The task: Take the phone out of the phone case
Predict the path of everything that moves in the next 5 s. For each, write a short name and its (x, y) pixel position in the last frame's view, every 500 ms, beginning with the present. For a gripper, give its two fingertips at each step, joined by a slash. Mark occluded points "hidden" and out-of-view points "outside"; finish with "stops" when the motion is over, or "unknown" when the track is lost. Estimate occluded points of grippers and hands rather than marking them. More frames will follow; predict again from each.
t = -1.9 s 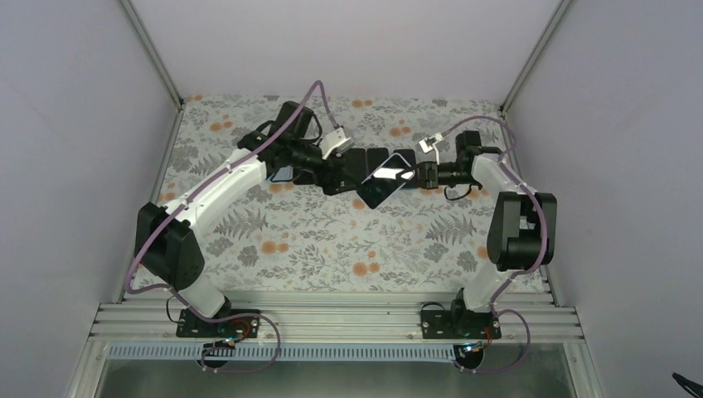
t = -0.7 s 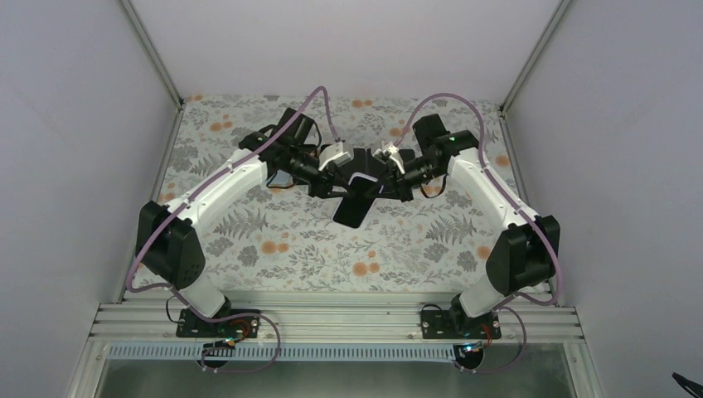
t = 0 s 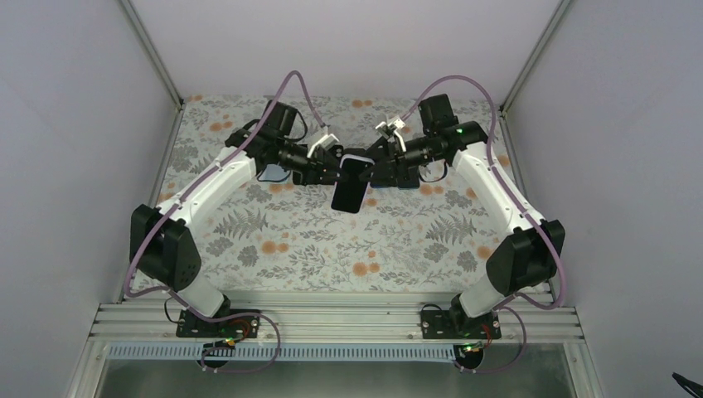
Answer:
black phone: (353, 184) (353, 172) (358, 162) (363, 152) (367, 145) stops
lavender phone case: (353, 184) (353, 172) (358, 162) (363, 152) (367, 145) stops
robot's left gripper: (348, 175)/(348, 177) (347, 161)/(347, 163) (347, 155)/(348, 157) (345, 144)/(346, 162) (336, 158)/(336, 176) (344, 170)/(344, 184) (345, 172)/(344, 182) (345, 172)/(344, 182) (345, 172)/(345, 177) stops
robot's right gripper: (361, 176)/(360, 159) (357, 166)/(358, 157) (356, 160)/(356, 159) (362, 148)/(362, 147) (372, 139)/(371, 138) stops

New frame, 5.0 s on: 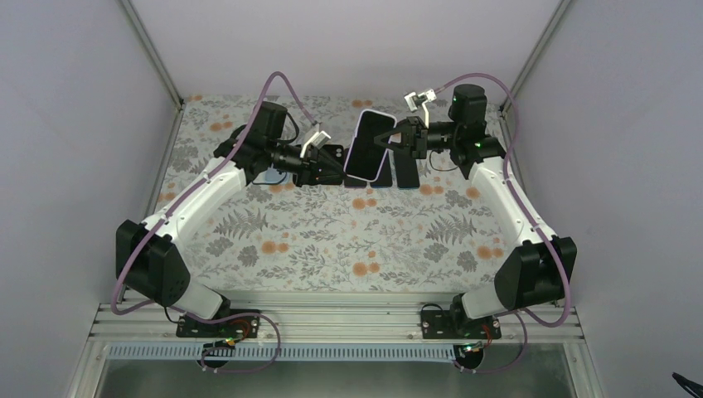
black phone: (370, 145) (369, 145) (369, 148) (369, 154) (369, 153) (369, 152) (369, 152) (369, 152) (368, 153) (366, 154) (363, 158)
lavender phone case: (370, 145) (369, 145) (369, 148) (369, 154) (369, 153) (369, 152) (369, 152) (369, 152) (368, 153) (366, 154) (363, 158)
robot's right gripper: (374, 140)/(373, 139) (373, 139)/(373, 138) (374, 138)/(374, 137) (374, 148)/(373, 147) (374, 147)/(373, 147) (374, 146)/(373, 146) (374, 146)/(373, 146) (374, 145)/(374, 144) (373, 144)/(373, 143) (368, 150)/(368, 149) (365, 154)/(365, 153)

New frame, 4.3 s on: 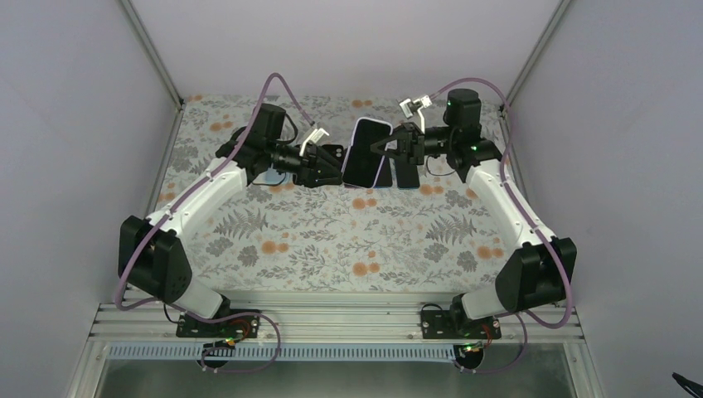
black phone: (367, 153) (364, 156) (362, 160) (359, 164) (358, 165) (355, 158) (341, 144) (333, 141) (328, 143) stops
lavender phone case: (367, 153) (364, 156) (362, 160) (359, 164) (358, 165) (355, 158) (341, 144) (333, 143) (328, 146) stops
robot's left gripper: (343, 168)/(344, 176) (343, 165)/(344, 172) (344, 165)/(344, 172) (348, 168)/(348, 173) (349, 172)/(349, 174) (347, 164)/(347, 165) (334, 152)/(335, 153) (325, 150)/(326, 149) stops
robot's right gripper: (370, 148)/(369, 147) (366, 152)/(366, 151) (362, 156)/(362, 155) (361, 159)/(360, 158) (359, 162)/(359, 161) (360, 159)/(357, 154) (364, 148)/(367, 140) (352, 140)/(367, 125) (326, 163)/(341, 142) (320, 169)/(334, 149) (329, 162)/(341, 145)

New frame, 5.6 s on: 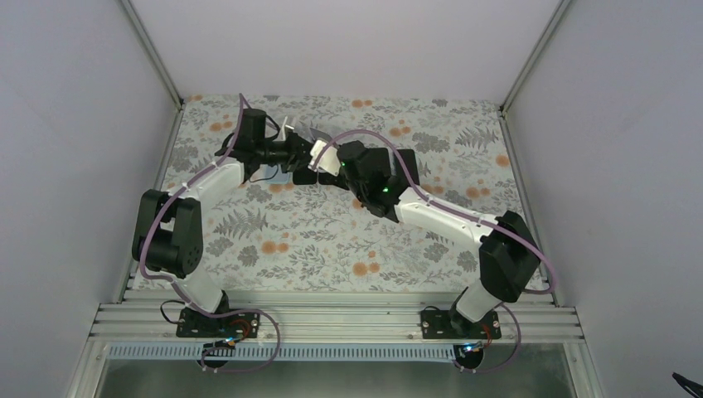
black phone: (326, 146) (329, 140) (348, 123) (350, 121) (350, 121) (350, 121) (350, 121) (350, 121) (350, 121) (350, 117) (347, 108)
lavender phone case: (324, 148) (319, 149) (299, 146) (263, 143) (247, 150) (250, 159) stops
robot's left gripper: (321, 154)/(322, 152) (313, 154)/(314, 152) (294, 154)/(295, 152) (255, 151)/(257, 151) (239, 156)/(242, 156) (244, 166)/(246, 165) (243, 168)/(245, 168) (242, 168)/(247, 167) (236, 164)/(247, 161) (220, 138)/(246, 133) (246, 100)/(263, 94)
robot's right gripper: (335, 151)/(336, 150) (336, 140)/(337, 139) (350, 122)/(351, 121) (351, 124)/(352, 123) (351, 125)/(352, 124) (352, 125)/(353, 123) (353, 124)/(354, 123) (353, 124)/(354, 123) (353, 124)/(354, 123) (353, 123)/(354, 122) (357, 114)/(358, 113)

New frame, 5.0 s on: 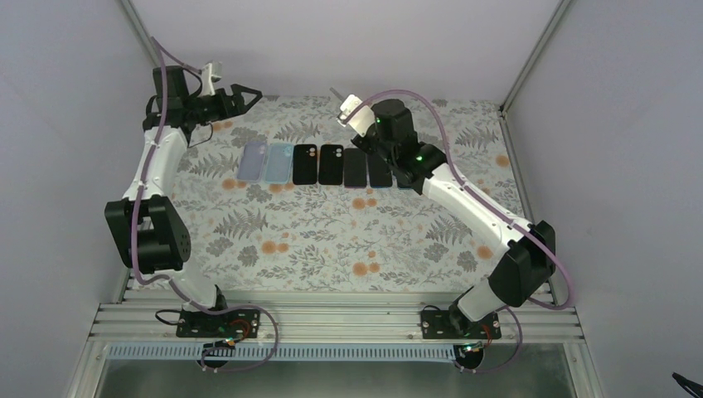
black phone: (348, 108) (335, 117) (327, 135) (321, 140) (319, 140) (316, 140) (307, 138) (302, 137) (315, 143) (328, 150) (328, 151)
robot's left gripper: (243, 101)/(261, 95) (283, 108)/(291, 98) (304, 128)/(309, 116) (311, 134)/(315, 124) (314, 132)/(315, 128) (314, 131)/(315, 130) (304, 128)/(304, 127) (299, 126)/(300, 126) (313, 131)/(313, 132) (328, 138)/(328, 139) (328, 134)/(329, 139)
robot's right gripper: (357, 114)/(358, 113) (342, 125)/(343, 123) (329, 147)/(330, 146) (323, 153)/(323, 152) (322, 156)/(322, 154) (320, 167)/(324, 152) (308, 187)/(318, 153) (318, 169)/(335, 134) (336, 153)/(346, 136) (334, 153)/(336, 147) (334, 152)/(334, 152)

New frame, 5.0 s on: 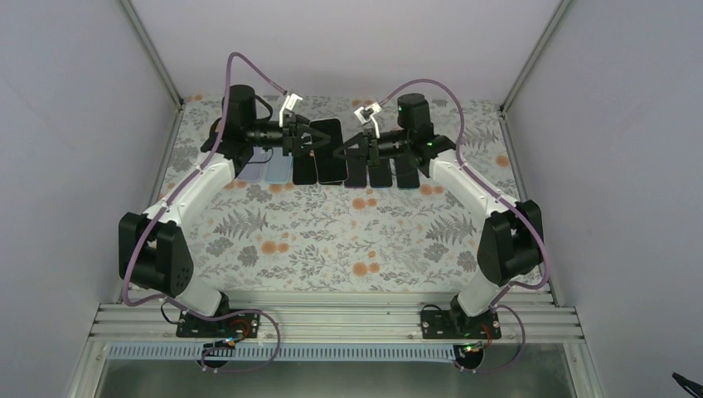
black phone: (328, 151) (363, 144) (414, 157) (429, 163) (435, 166) stops
robot's left gripper: (328, 132)/(330, 139) (324, 123)/(332, 139) (323, 125)/(333, 139) (323, 125)/(333, 139) (324, 124)/(333, 139) (324, 125)/(333, 139) (324, 125)/(333, 139) (324, 125)/(333, 139) (323, 125)/(333, 138) (306, 112)/(321, 124) (242, 95)/(263, 99)
robot's right gripper: (335, 153)/(335, 152) (368, 147)/(369, 146) (418, 160)/(418, 160) (437, 165)/(438, 165) (439, 165)/(440, 165) (438, 166)/(439, 166) (438, 165)/(439, 165) (435, 168)/(437, 171) (436, 159)/(445, 169) (439, 149)/(453, 161) (445, 119)/(462, 125)

